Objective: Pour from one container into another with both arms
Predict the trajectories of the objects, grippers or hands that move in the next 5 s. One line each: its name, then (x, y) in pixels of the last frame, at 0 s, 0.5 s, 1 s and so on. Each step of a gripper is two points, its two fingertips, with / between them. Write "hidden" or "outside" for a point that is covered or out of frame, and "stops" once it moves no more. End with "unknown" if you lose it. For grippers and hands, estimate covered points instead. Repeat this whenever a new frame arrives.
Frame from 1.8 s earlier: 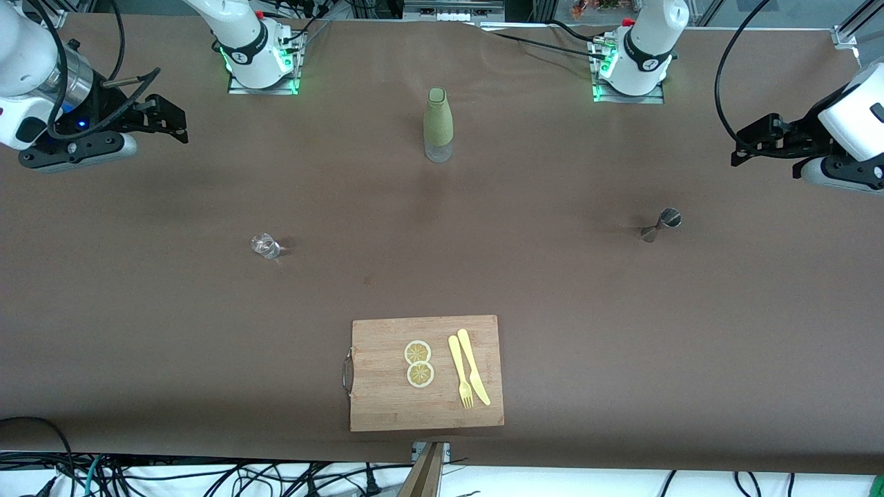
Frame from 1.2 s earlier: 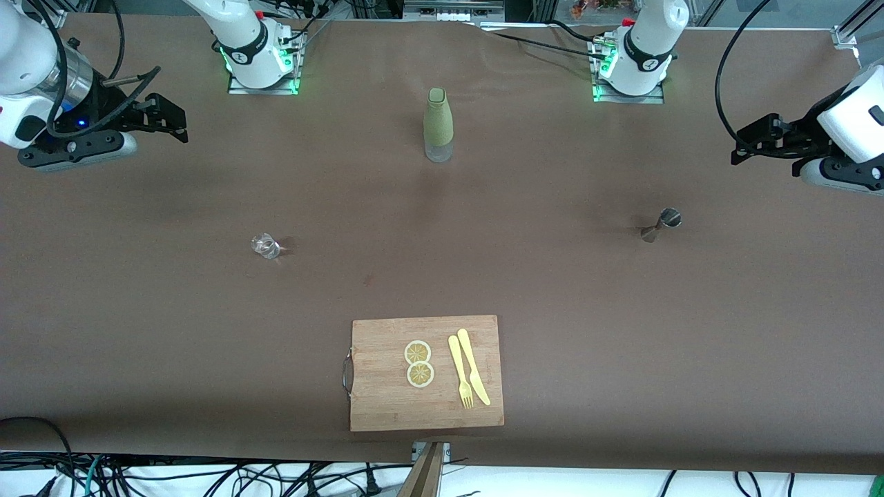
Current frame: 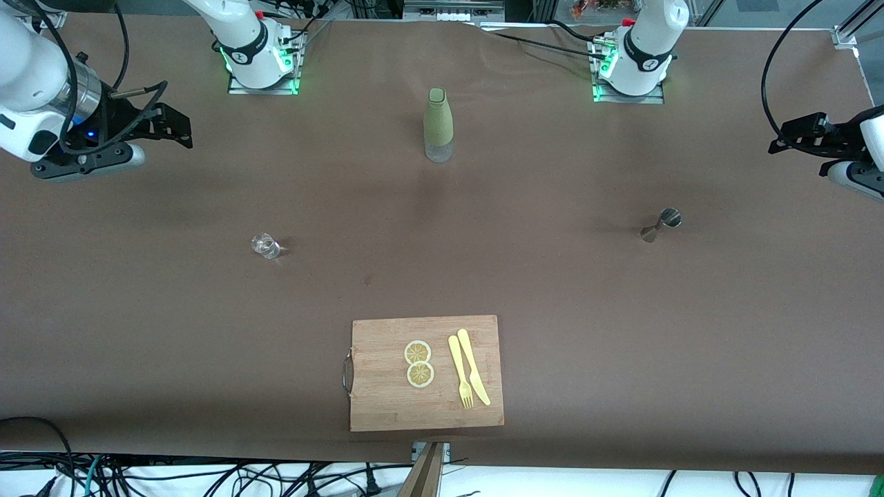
robot's left gripper: (774, 149)/(821, 170) (778, 146)/(820, 172) (781, 145)/(820, 176) (782, 156)/(807, 195) (780, 153)/(789, 196) (757, 167)/(759, 209) (733, 186)/(735, 224) (702, 198)/(706, 233) (672, 205)/(676, 239) (665, 213)/(670, 247) (658, 214)/(662, 248)
robot's right gripper: (135, 154)/(187, 144) (135, 155)/(187, 144) (136, 156)/(188, 145) (156, 184)/(198, 157) (173, 215)/(195, 174) (182, 245)/(185, 202) (213, 260)/(210, 223) (246, 252)/(243, 218) (258, 252)/(256, 219) (265, 258)/(264, 224) (276, 260)/(275, 227)

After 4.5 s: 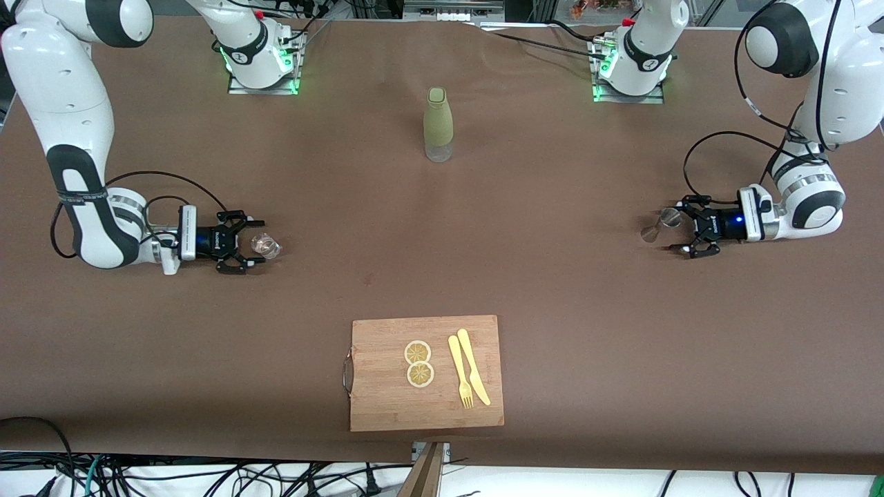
small clear glass: (267, 246) (267, 246) (267, 246) (265, 245) (262, 245) (262, 248) (262, 250) (270, 247) (286, 244) (308, 244) (334, 242)
metal jigger: (662, 225) (662, 225) (662, 225) (662, 225) (662, 225) (662, 225) (654, 228) (613, 240) (545, 255) (477, 249) (435, 244)
robot's left gripper: (665, 213)/(670, 247) (658, 214)/(662, 248) (654, 214)/(658, 248) (653, 217)/(656, 245) (654, 218)/(657, 244) (652, 227)/(653, 235) (649, 229)/(650, 236) (612, 241)/(613, 248) (530, 256)/(530, 264) (465, 251)/(466, 259) (427, 244)/(428, 252)
robot's right gripper: (265, 258)/(264, 224) (276, 260)/(275, 227) (280, 257)/(278, 229) (282, 252)/(281, 235) (282, 251)/(282, 240) (285, 255)/(284, 245) (286, 259)/(285, 248) (292, 253)/(293, 241) (310, 254)/(311, 241) (332, 255)/(333, 243) (354, 256)/(357, 243)

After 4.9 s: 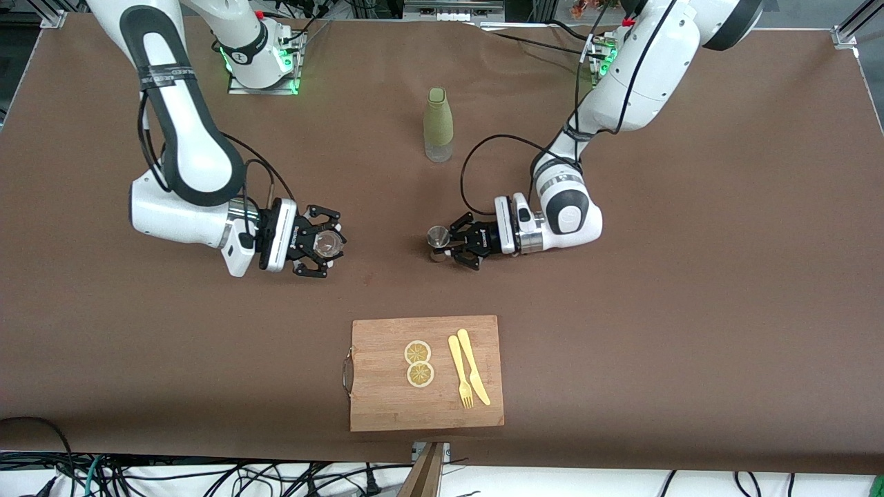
small clear glass: (329, 243) (356, 239) (376, 236) (371, 233) (369, 218) (372, 216) (374, 215) (380, 222) (387, 227) (380, 222) (369, 213)
metal jigger: (439, 244) (418, 242) (401, 240) (399, 242) stops
robot's left gripper: (432, 245)/(433, 253) (408, 243)/(409, 251) (395, 243)/(397, 251) stops
robot's right gripper: (349, 256)/(352, 243) (374, 253)/(378, 240) (392, 249)/(396, 237) (386, 246)/(390, 234) (383, 232)/(387, 220) (383, 228)/(387, 217) (385, 227)/(389, 216) (389, 233)/(394, 222) stops

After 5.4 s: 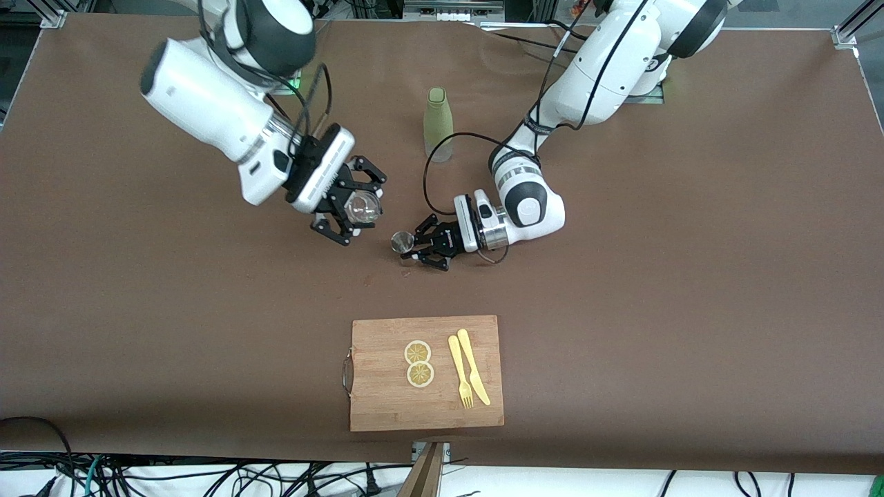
small clear glass: (362, 207) (306, 218) (250, 229) (255, 245) (260, 261) (268, 269) (276, 268) (280, 265) (280, 257) (276, 248) (278, 243)
metal jigger: (405, 248) (446, 245) (488, 241) (558, 228) (627, 214) (664, 214) (670, 224) stops
robot's left gripper: (399, 250)/(401, 258) (425, 260)/(427, 268) (484, 243)/(485, 251) (579, 233)/(579, 241) (634, 216)/(634, 223) (660, 214)/(661, 222) (664, 228)/(664, 235) (659, 228)/(659, 235) (665, 225)/(665, 246) (713, 225)/(710, 260) (758, 223)/(761, 260)
robot's right gripper: (379, 232)/(386, 219) (321, 231)/(332, 217) (273, 255)/(282, 241) (264, 273)/(270, 260) (275, 283)/(279, 270) (289, 282)/(292, 271) (291, 281)/(294, 271) (299, 278)/(302, 267) (299, 269)/(301, 259) (295, 255)/(297, 245) (297, 252)/(298, 241)

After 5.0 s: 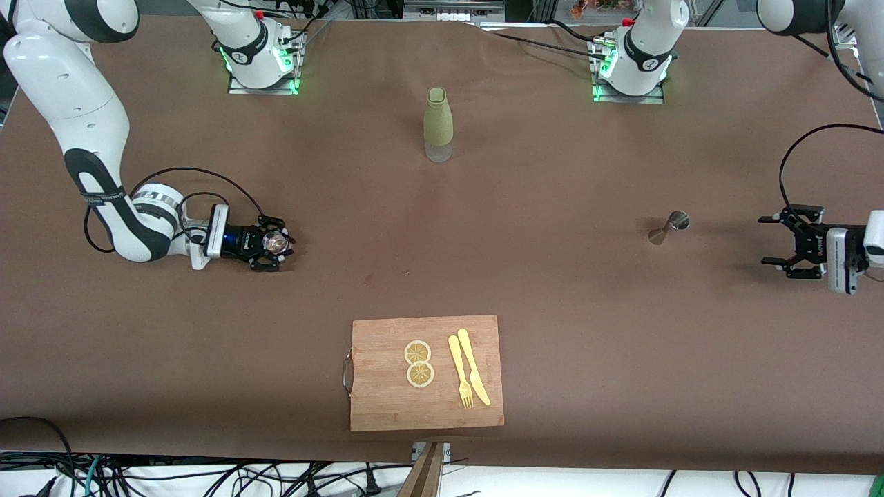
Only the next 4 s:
robot's left gripper: (760, 223)/(764, 260) (745, 222)/(761, 255) (706, 210)/(740, 235) (709, 198)/(752, 223) (744, 168)/(800, 183) (718, 152)/(776, 162) (721, 163)/(779, 170) (728, 167)/(786, 174) (727, 172)/(784, 178)
robot's right gripper: (297, 251)/(299, 241) (294, 256)/(297, 234) (282, 257)/(285, 231) (238, 257)/(240, 229) (187, 251)/(189, 217) (150, 230)/(162, 191) (117, 197)/(150, 166) (94, 169)/(143, 145) (97, 155)/(148, 138)

